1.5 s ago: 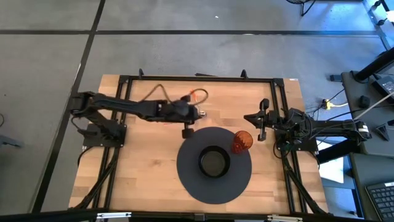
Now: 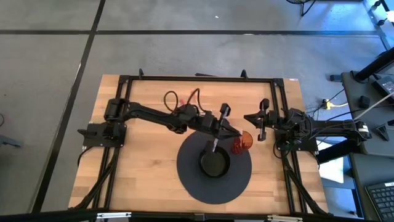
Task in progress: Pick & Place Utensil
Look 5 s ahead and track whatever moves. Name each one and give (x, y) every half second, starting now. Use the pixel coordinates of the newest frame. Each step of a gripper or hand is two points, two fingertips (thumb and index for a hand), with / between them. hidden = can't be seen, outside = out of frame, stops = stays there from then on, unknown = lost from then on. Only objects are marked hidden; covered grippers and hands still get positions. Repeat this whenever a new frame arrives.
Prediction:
robot's left gripper: (241, 133)/(241, 133) (244, 130)/(244, 130) (245, 131)/(245, 131) (244, 132)/(243, 136) (221, 122)/(220, 124) (184, 108)/(184, 108) (168, 101)/(168, 101) (161, 101)/(161, 101) (164, 101)/(164, 101) (165, 101)/(165, 101) (174, 98)/(174, 98)

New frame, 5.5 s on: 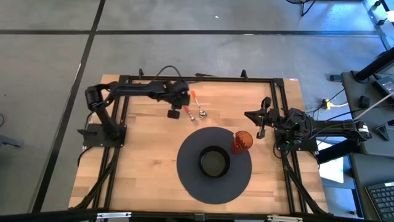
robot's left gripper: (183, 103)/(183, 105) (193, 101)/(193, 104) (191, 106)/(189, 108) (193, 108)/(191, 112) (194, 117)/(190, 122) (193, 111)/(189, 115) (191, 112)/(188, 116) (188, 116)/(187, 117) (188, 117)/(188, 118) (191, 118)/(191, 118) (188, 116)/(186, 119)

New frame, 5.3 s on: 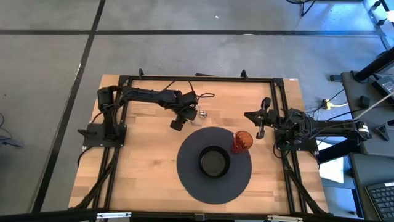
pink-handled fork: (188, 115) hidden hidden (191, 117) (196, 126) (203, 132) (204, 136) (200, 126) (195, 122) (197, 130) (207, 139)
robot's left gripper: (189, 116)/(187, 121) (187, 116)/(185, 120) (185, 117)/(185, 118) (190, 113)/(190, 113) (196, 124)/(195, 124) (205, 130)/(204, 131) (205, 139)/(205, 139) (204, 125)/(204, 126) (189, 118)/(189, 118) (201, 132)/(201, 132) (209, 138)/(208, 138)

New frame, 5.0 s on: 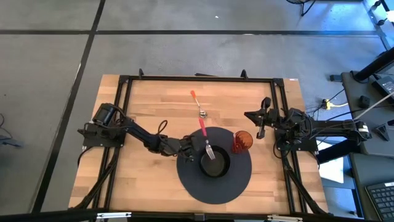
pink-handled fork: (207, 139) (208, 141) (207, 143) (207, 145) (206, 146) (206, 146) (207, 149) (210, 154) (212, 159) stops
robot's left gripper: (209, 138)/(208, 138) (209, 140)/(208, 140) (210, 142)/(210, 142) (208, 146)/(207, 145) (208, 145)/(207, 144) (208, 146)/(207, 146) (206, 147)/(205, 146) (206, 148)/(205, 147) (209, 151)/(207, 150) (203, 140)/(202, 140) (198, 134)/(197, 135)

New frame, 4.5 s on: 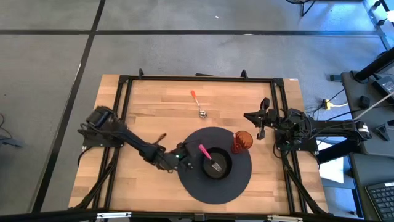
robot's left gripper: (203, 140)/(202, 140) (198, 134)/(197, 135) (175, 114)/(175, 114) (153, 105)/(154, 105) (153, 103)/(153, 103) (153, 101)/(153, 101) (153, 100)/(153, 100) (155, 97)/(155, 97) (159, 98)/(159, 98) (180, 97)/(180, 97) (199, 98)/(199, 98)

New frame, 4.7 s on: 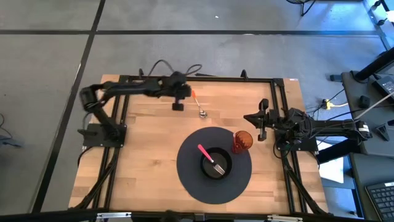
human hand: outside outside outside (186, 220)/(172, 215) (190, 219)/(177, 215) (192, 218)/(179, 215) (191, 217)/(179, 214) (190, 216)/(179, 211) (187, 214)/(179, 208) outside outside
robot's left gripper: (188, 94)/(188, 94) (203, 91)/(203, 91) (186, 98)/(186, 98) (197, 104)/(195, 107) (201, 105)/(197, 110) (203, 99)/(200, 104) (201, 106)/(197, 110) (200, 106)/(196, 110) (203, 104)/(198, 108) (203, 105)/(198, 109) (198, 100)/(196, 103)

